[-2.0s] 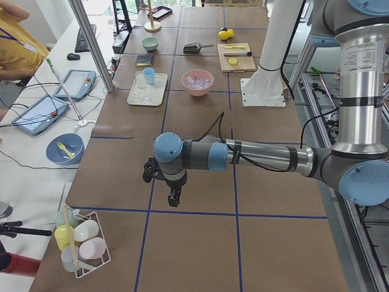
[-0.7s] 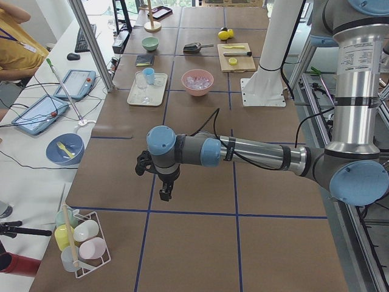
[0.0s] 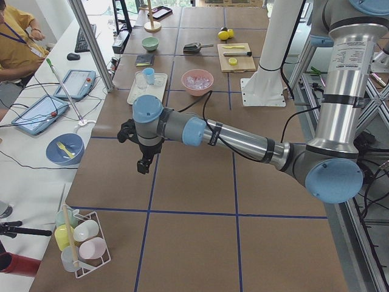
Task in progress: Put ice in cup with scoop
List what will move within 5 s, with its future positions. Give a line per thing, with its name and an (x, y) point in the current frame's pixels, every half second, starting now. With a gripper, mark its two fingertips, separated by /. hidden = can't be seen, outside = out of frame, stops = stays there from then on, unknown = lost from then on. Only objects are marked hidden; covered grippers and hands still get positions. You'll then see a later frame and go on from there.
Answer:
robot's left gripper: (146, 170)/(157, 152) (132, 135)/(149, 123) (150, 122)/(166, 114) (171, 115)/(186, 110) (185, 110)/(200, 108) (192, 102)/(206, 99) (194, 95)/(208, 92) stops
robot's right gripper: (195, 1)/outside (190, 5)/(190, 0) (189, 10)/(189, 5) (191, 19)/(190, 14) (194, 28)/(193, 23) (196, 32)/(195, 27) (196, 34)/(196, 28) (201, 36)/(200, 31) (207, 43)/(207, 37) (209, 47)/(210, 41) (211, 48)/(211, 43)

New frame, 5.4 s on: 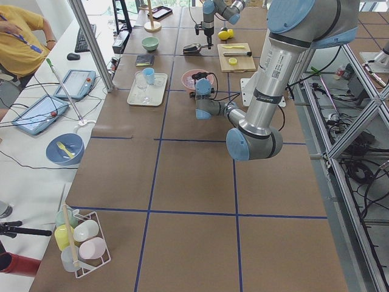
metal ice scoop: (194, 48) (191, 45) (190, 44) (193, 46) (198, 50) (201, 54) (202, 58) (202, 61) (201, 65) (199, 70) (197, 74)
robot's right gripper: (211, 47)/(211, 46) (208, 43)/(207, 42) (205, 39)/(203, 38) (206, 38)/(204, 37) (212, 37)/(209, 36) (216, 41)/(213, 39) (216, 45)/(214, 43) (216, 44)/(213, 43) (215, 46)/(212, 45) (213, 51)/(210, 49) (211, 56)/(208, 55)

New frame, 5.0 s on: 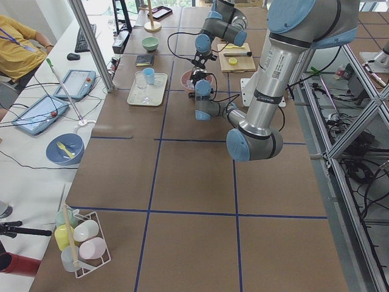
metal ice scoop: (197, 74) (196, 77) (197, 76) (197, 76) (199, 72) (196, 66) (187, 56) (175, 49) (164, 47) (158, 51) (159, 50)
clear ice cube: (190, 83) (188, 84) (186, 90) (184, 98) stops
robot's right gripper: (211, 56)/(208, 55) (210, 61)/(208, 59) (209, 64)/(207, 63) (210, 65)/(208, 63) (210, 66)/(208, 64) (210, 59)/(207, 57) (203, 50)/(201, 48) (191, 40)/(189, 38) (181, 40)/(179, 38) (176, 45)/(174, 43) (177, 41)/(175, 40)

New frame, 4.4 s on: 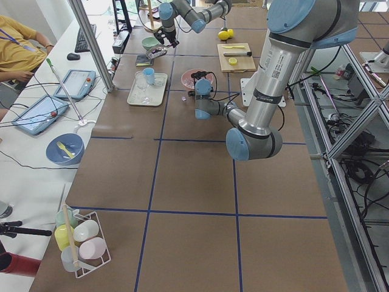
metal ice scoop: (158, 51) (159, 50) (159, 49) (160, 48) (159, 47) (158, 46) (158, 46) (159, 45) (163, 37) (166, 30) (178, 29)
robot's right gripper: (176, 45)/(174, 43) (177, 43)/(175, 41) (178, 36)/(175, 34) (178, 33)/(176, 31) (177, 32)/(175, 30) (177, 29)/(175, 27) (177, 29)/(175, 27) (177, 29)/(175, 28) (177, 28)/(176, 26) (187, 24)/(186, 22) (202, 23)/(202, 21)

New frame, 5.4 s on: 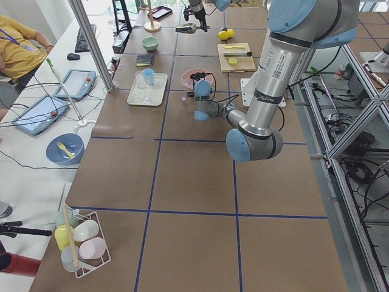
metal ice scoop: (188, 29) (194, 38) (195, 41) (196, 44) (196, 47) stops
robot's left gripper: (192, 94)/(205, 92) (192, 94)/(205, 92) (192, 94)/(205, 92) (191, 94)/(205, 92) (191, 94)/(205, 92) (191, 94)/(205, 92) (191, 94)/(204, 92) (189, 94)/(203, 92) (180, 99)/(193, 96) (160, 118)/(174, 116) (133, 138)/(149, 132)
robot's right gripper: (209, 30)/(209, 27) (213, 39)/(213, 36) (217, 46)/(217, 44) (216, 50)/(215, 47) (211, 49)/(211, 40) (197, 36)/(199, 29) (192, 21)/(193, 14) (200, 8)/(198, 1) (209, 1)/outside stops

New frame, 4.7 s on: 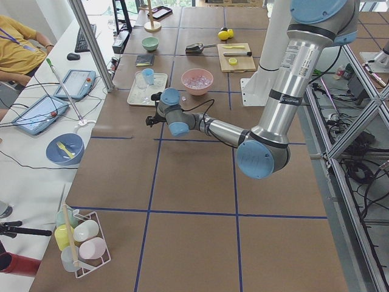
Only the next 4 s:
robot's left gripper: (150, 125)/(166, 123) (124, 147)/(141, 139) (123, 191)/(136, 174) (148, 221)/(157, 199) (150, 219)/(159, 197) (162, 215)/(169, 193) (163, 214)/(170, 193) (165, 217)/(172, 194) (167, 218)/(174, 196)

